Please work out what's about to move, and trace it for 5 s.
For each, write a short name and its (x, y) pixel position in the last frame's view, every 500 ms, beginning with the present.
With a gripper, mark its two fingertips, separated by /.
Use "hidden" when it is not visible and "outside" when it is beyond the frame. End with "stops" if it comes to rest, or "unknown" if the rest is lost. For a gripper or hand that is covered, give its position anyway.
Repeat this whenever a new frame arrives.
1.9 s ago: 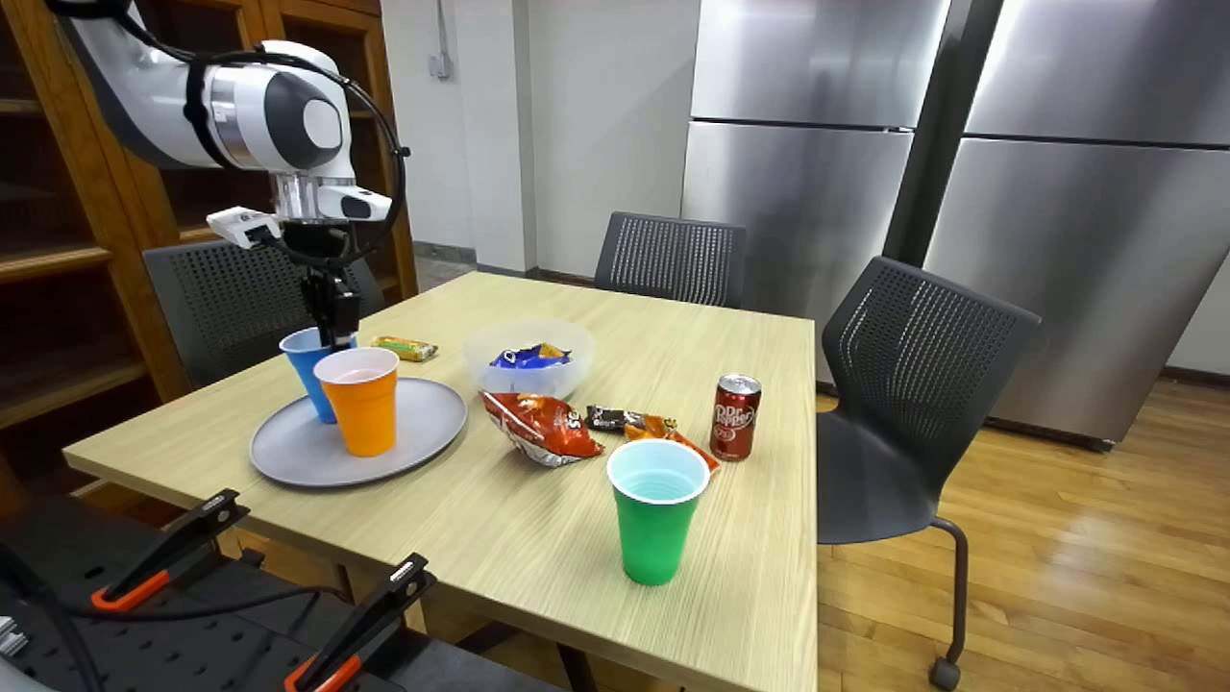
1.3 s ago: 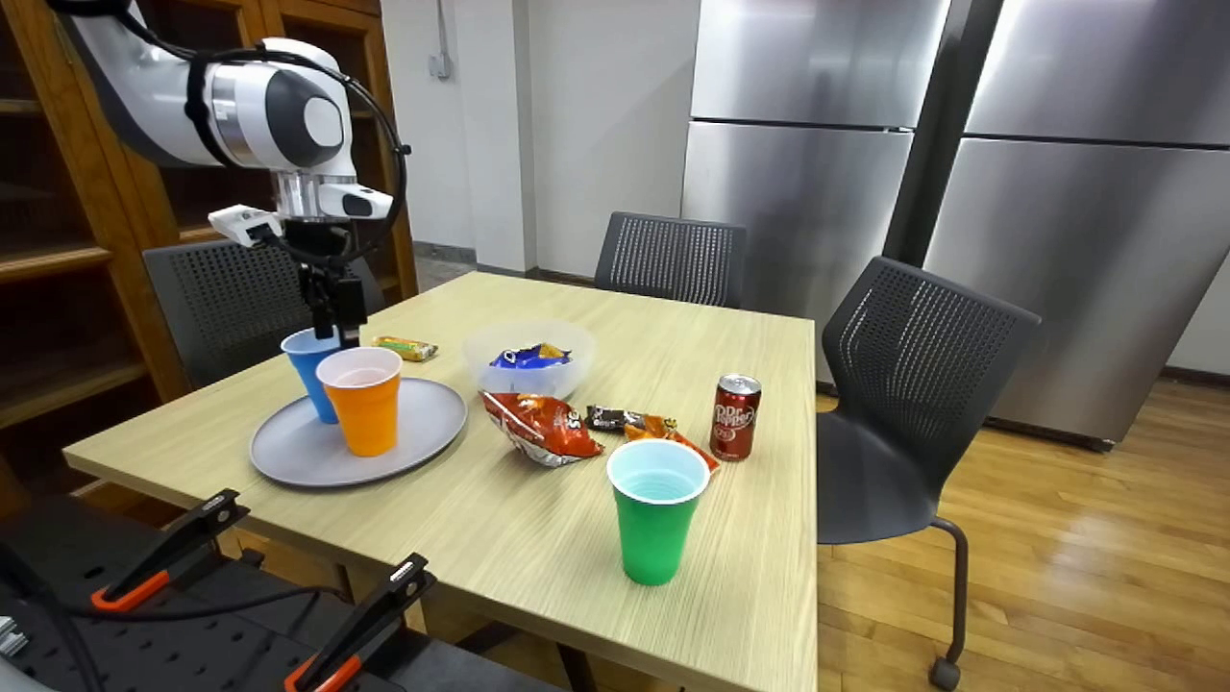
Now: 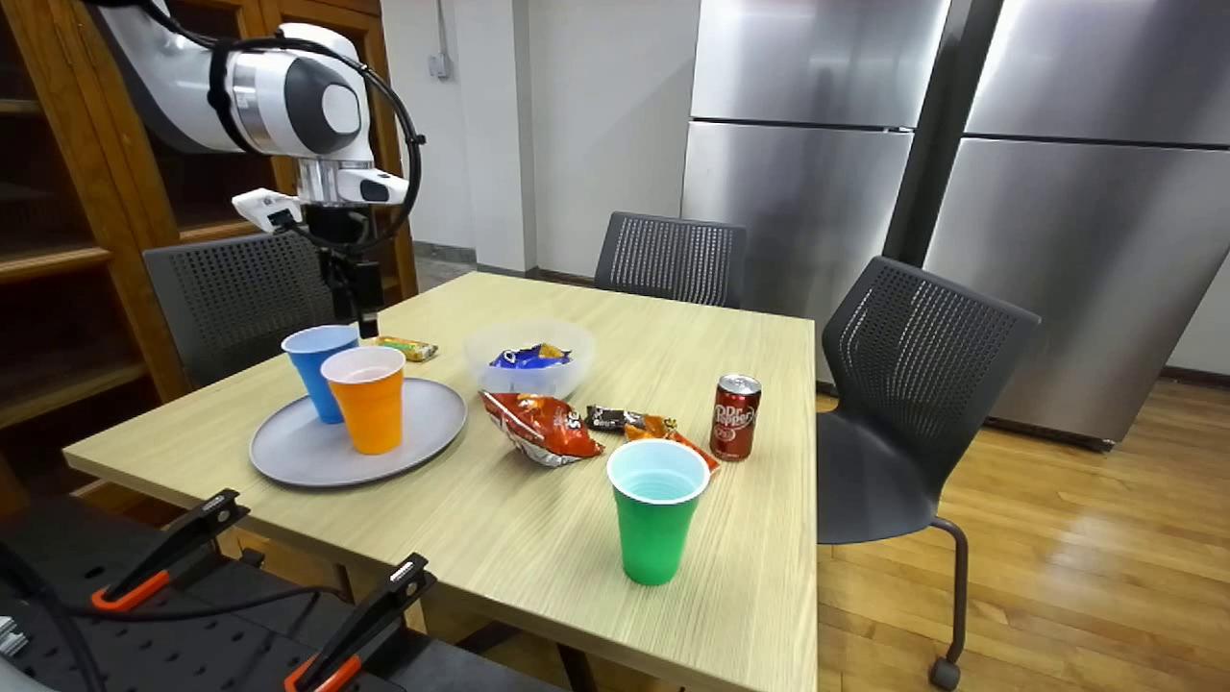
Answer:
gripper: (371, 335)/(344, 319) (379, 326)/(353, 309) (405, 312)/(380, 293) (438, 306)/(414, 285) (473, 319)/(451, 294) (514, 353)/(492, 322) (543, 391)/(523, 356) (548, 412)/(530, 375) (564, 415)/(545, 379) (568, 424)/(549, 390) (565, 427)/(551, 401)

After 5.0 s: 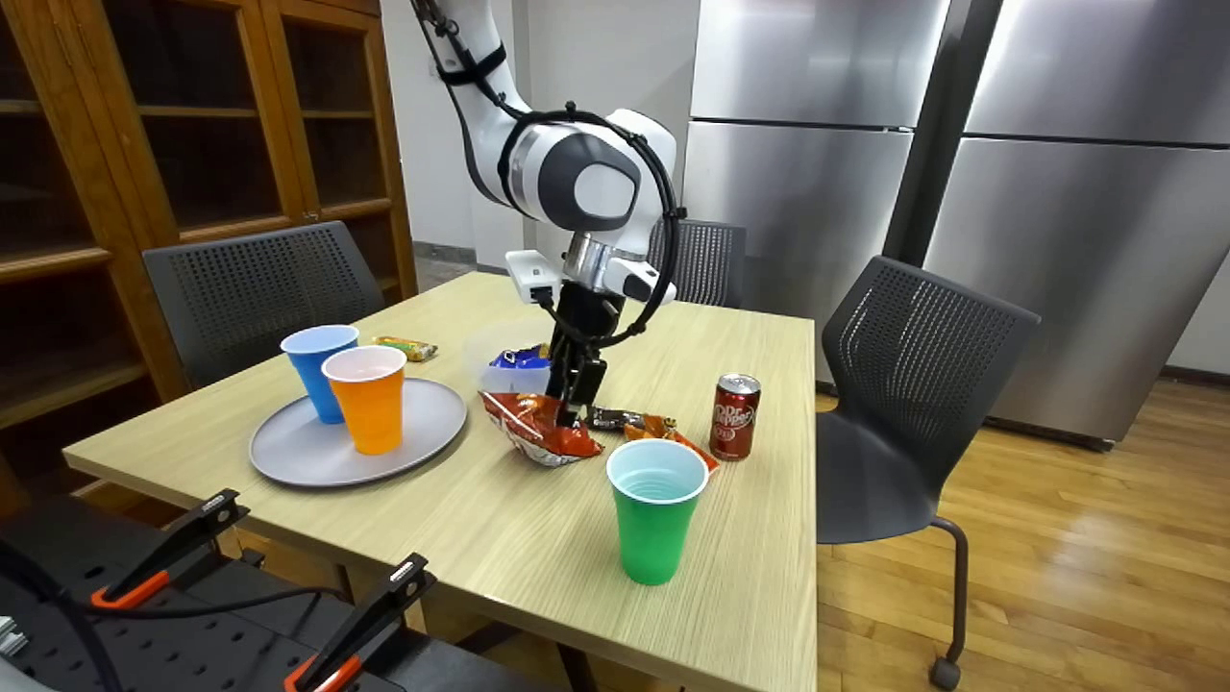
red chip bag: (542, 427) (544, 427) (544, 425) (534, 406) (525, 388) (515, 362) (505, 332) (499, 305) (504, 297) (507, 304) (514, 316)
gripper: (565, 427)/(551, 401) (560, 420)/(557, 414) (558, 416)/(558, 416) (544, 405)/(544, 405) (537, 383)/(536, 382) (530, 347)/(529, 347) (515, 310)/(515, 309) (509, 290)/(509, 290) (516, 280)/(515, 280) (516, 291)/(516, 291) (522, 303)/(522, 303)

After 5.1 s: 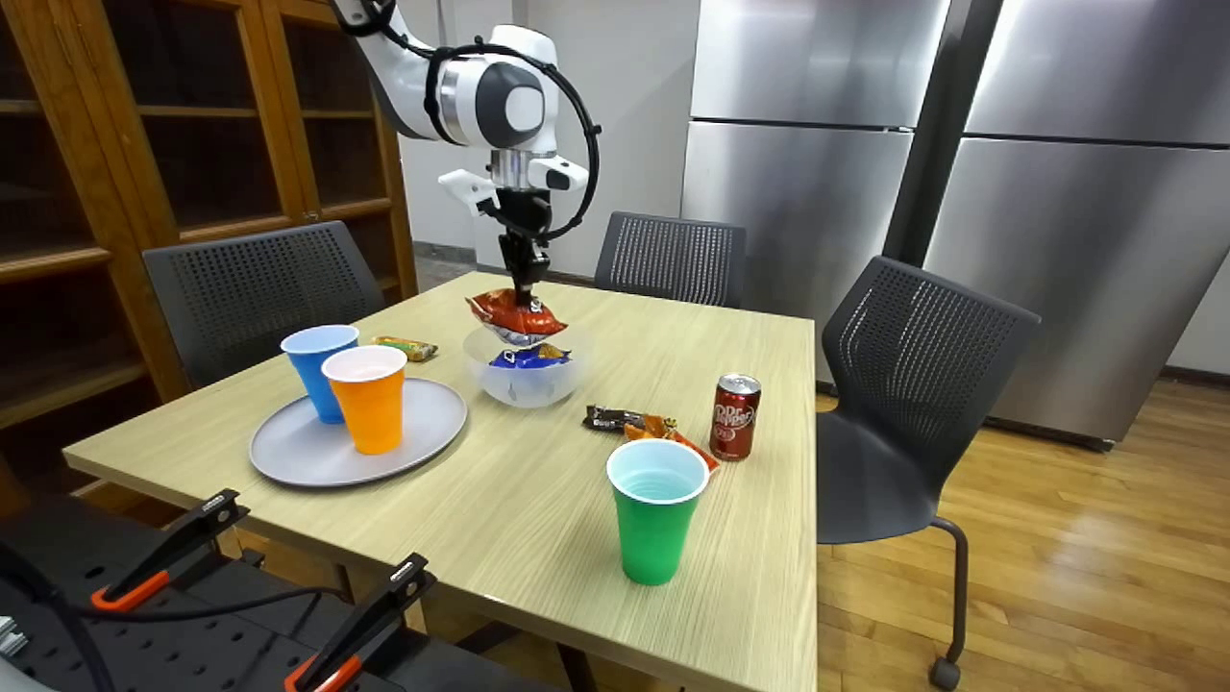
gripper: (523, 304)/(523, 304) (535, 311)/(528, 306) (549, 310)/(527, 293) (559, 302)/(533, 282) (574, 305)/(550, 283) (587, 324)/(565, 297) (603, 353)/(582, 321) (611, 380)/(593, 344) (618, 409)/(605, 365) (640, 462)/(631, 405) (640, 505)/(638, 438)

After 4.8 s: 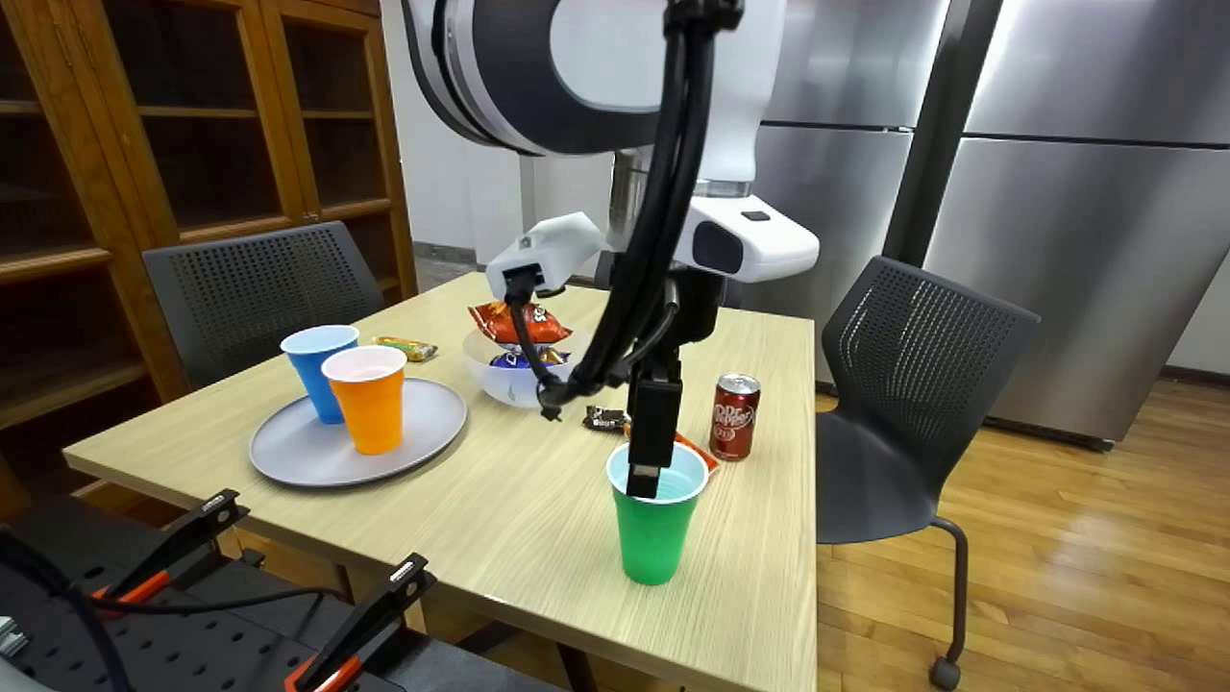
green plastic cup: (655, 507) (655, 507) (655, 507) (655, 507) (656, 507) (663, 504) (653, 502) (598, 502) (536, 485) (482, 461) (459, 428)
gripper: (645, 494)/(640, 430) (634, 511)/(636, 444) (630, 541)/(640, 472) (647, 551)/(656, 485) (654, 545)/(657, 514) (658, 513)/(659, 510) (643, 507)/(644, 504) (583, 496)/(584, 494) (514, 480)/(516, 478) (463, 447)/(464, 446) (437, 429)/(438, 427)

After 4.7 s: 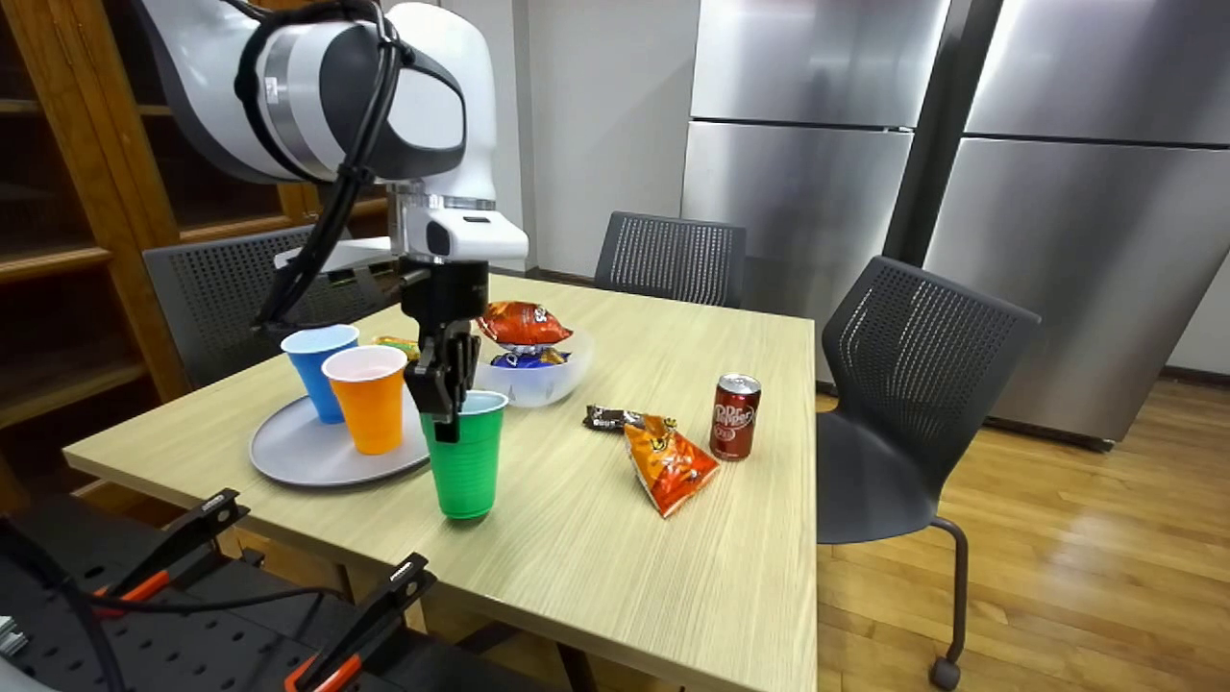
green plastic cup: (465, 452) (457, 416) (448, 381) (440, 346) (440, 315) (442, 284) (428, 262) (404, 264) (395, 272) (406, 285) (414, 303)
gripper: (448, 441)/(450, 439) (439, 416)/(440, 414) (437, 371)/(438, 369) (426, 332)/(426, 331) (428, 305)/(429, 303) (435, 269)/(435, 268) (425, 242)/(425, 241) (409, 241)/(407, 241) (403, 250)/(401, 250) (419, 263)/(418, 263) (429, 283)/(427, 283)

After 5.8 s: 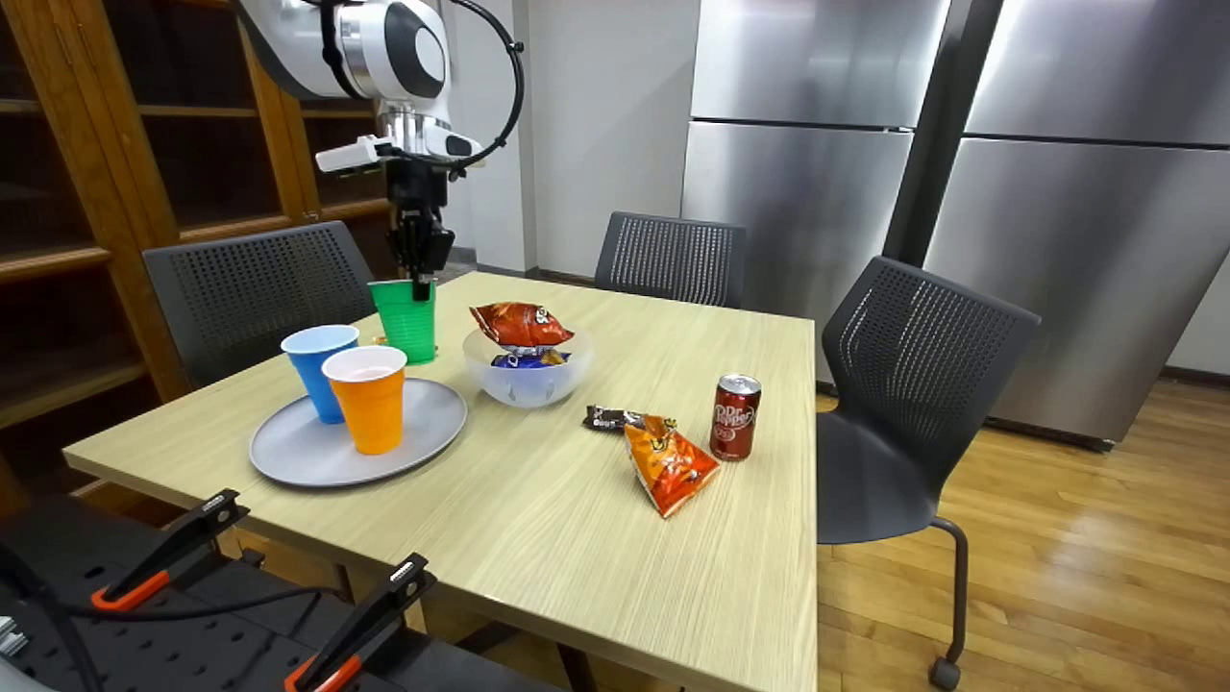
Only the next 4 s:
green plastic cup: (407, 319) (402, 332) (402, 342) (406, 350) (407, 356) (404, 362) stops
gripper: (423, 300)/(421, 300) (421, 315)/(419, 315) (421, 326)/(419, 326) (426, 334)/(423, 334) (429, 339)/(427, 338) (426, 348)/(424, 347) stops

